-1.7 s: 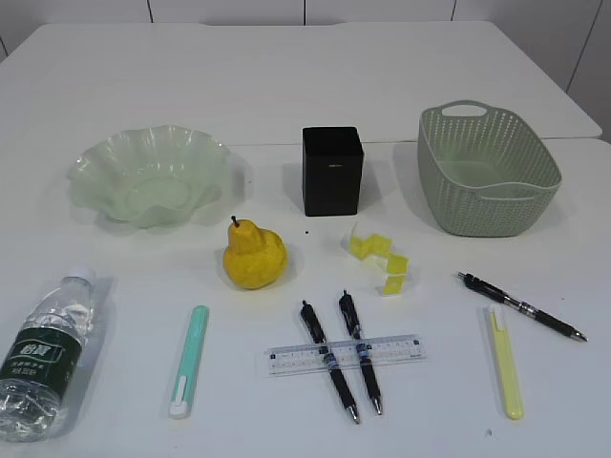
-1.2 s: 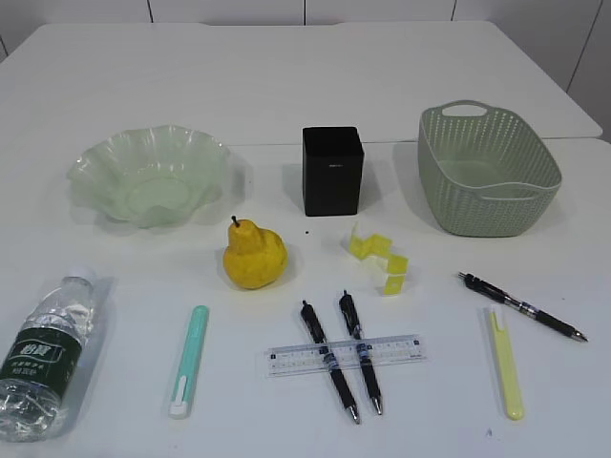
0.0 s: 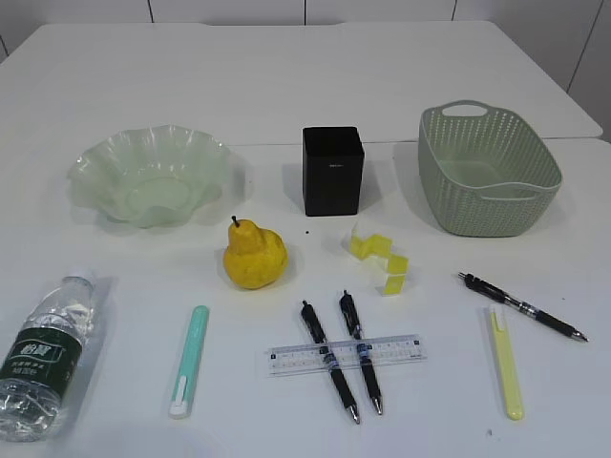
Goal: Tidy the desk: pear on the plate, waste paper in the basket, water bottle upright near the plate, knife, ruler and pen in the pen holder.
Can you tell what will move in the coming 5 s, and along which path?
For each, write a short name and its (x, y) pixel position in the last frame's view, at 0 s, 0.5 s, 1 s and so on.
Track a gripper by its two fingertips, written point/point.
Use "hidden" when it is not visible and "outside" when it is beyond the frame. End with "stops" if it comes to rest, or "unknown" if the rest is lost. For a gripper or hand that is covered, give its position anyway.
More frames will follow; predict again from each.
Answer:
yellow pear: (254, 255) (254, 255) (254, 255) (254, 255) (254, 255) (254, 255) (254, 255) (255, 257) (253, 241) (238, 187) (159, 129)
robot's left gripper: outside outside outside (152, 120)/(196, 135) (219, 182)/(259, 193) (226, 217)/(264, 228) (234, 233)/(272, 243) (239, 242)/(277, 250) (245, 246)/(271, 252) (234, 172)/(260, 180) (133, 104)/(160, 107)
robot's right gripper: outside outside outside (608, 237)/outside (597, 247)/outside stops

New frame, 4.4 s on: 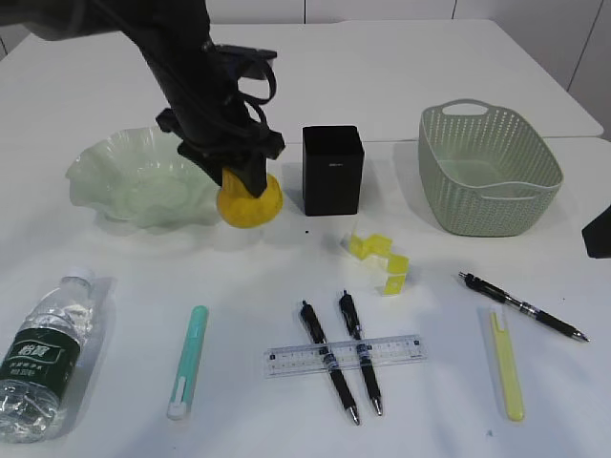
yellow pear: (249, 197) (164, 129) (133, 133) (154, 176) stops
robot's left gripper: (240, 186)/(266, 193) (143, 109)/(170, 113) (130, 127)/(156, 127) (145, 166)/(169, 165) (139, 168)/(174, 167) (123, 131)/(164, 130) (62, 108)/(110, 111) outside/(46, 199) outside outside outside
robot's right gripper: (595, 247)/outside (594, 247)/outside (594, 247)/outside (594, 247)/outside (594, 247)/outside (594, 247)/outside (595, 247)/outside (599, 260)/outside (530, 236)/(584, 221) (440, 183)/(487, 172) (390, 226)/(431, 213)

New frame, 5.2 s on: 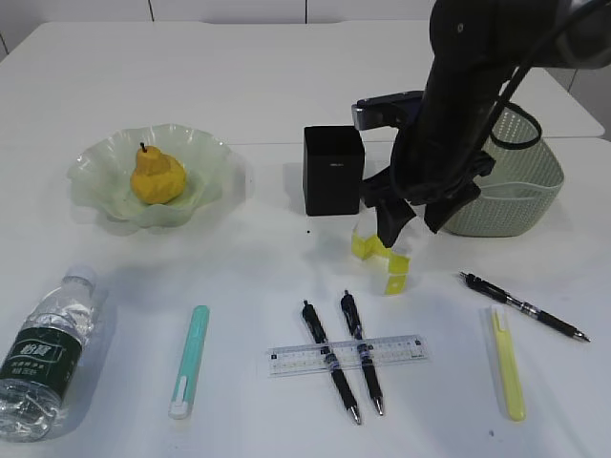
folded yellow waste paper: (381, 258) (381, 258) (381, 259) (382, 261) (382, 259) (382, 259) (382, 259) (382, 260) (382, 261) (384, 256) (389, 222)
robot's right gripper: (387, 241)/(426, 228) (376, 261)/(414, 249) (379, 271)/(405, 263) (389, 267)/(396, 265) (389, 220)/(396, 218) (383, 203)/(401, 198) (369, 243)/(404, 235) (367, 261)/(401, 253) (376, 262)/(390, 258) (383, 259)/(383, 259) (385, 230)/(385, 230)

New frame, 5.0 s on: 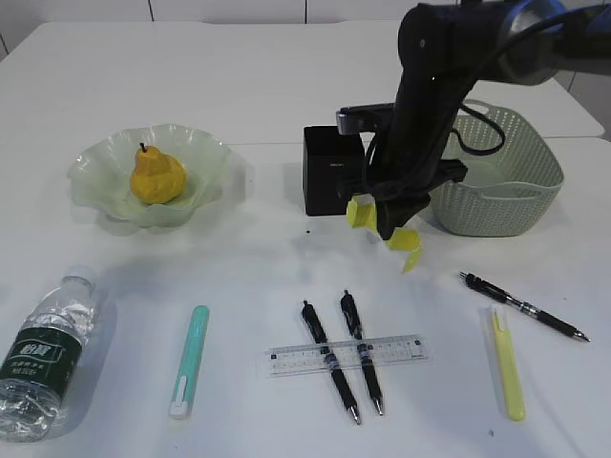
folded yellow waste paper: (386, 230) (432, 132) (508, 116) (485, 147) (466, 176) stops
robot's left gripper: outside outside outside outside outside outside outside outside outside/(24, 231) (7, 274)/(71, 273) (24, 298)/(88, 295)
robot's right gripper: (385, 236)/(385, 236) (434, 132)/(434, 132) (512, 119)/(512, 119) (488, 141)/(502, 142) (474, 131)/(510, 137) (474, 67)/(515, 74) (474, 158)/(519, 154) (569, 307)/outside (565, 296)/outside (562, 290)/outside (559, 287)/(609, 276)

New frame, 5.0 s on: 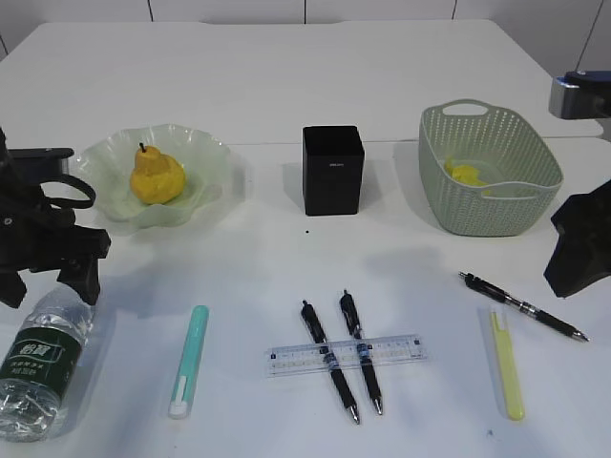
clear water bottle with green label: (45, 356) (45, 356) (43, 356) (42, 356) (42, 352) (42, 330) (38, 290) (27, 274) (40, 228) (73, 194) (102, 221)
robot's left gripper: (24, 299)/(88, 295) (31, 303)/(95, 296) (21, 327)/(85, 319) (33, 323)/(76, 318) (36, 323)/(74, 318) (45, 310)/(82, 305) (40, 247)/(75, 244) (8, 235)/(45, 236) (15, 196)/(50, 198) (48, 167)/(79, 170) (93, 203)/(120, 207)

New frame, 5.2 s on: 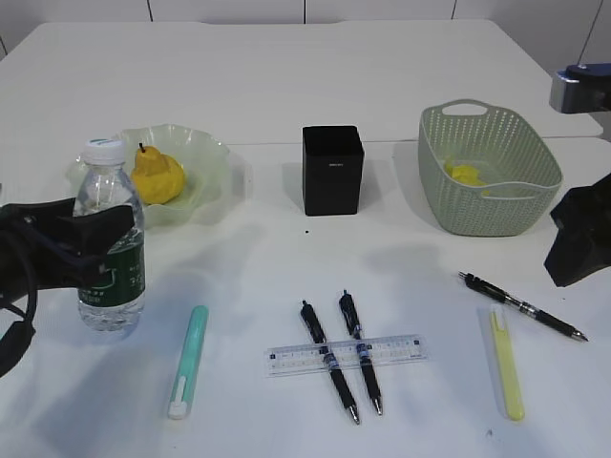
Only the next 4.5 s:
clear water bottle with green label: (110, 238) (130, 232) (150, 227) (166, 223) (168, 224) (169, 224) (150, 229) (140, 238) stops
robot's left gripper: (97, 209)/(124, 215) (121, 219)/(147, 226) (147, 217)/(171, 224) (156, 213)/(179, 220) (154, 211)/(181, 220) (152, 213)/(182, 222) (144, 248)/(180, 259) (135, 217)/(175, 231) (114, 158)/(159, 174) (46, 105)/(99, 113)

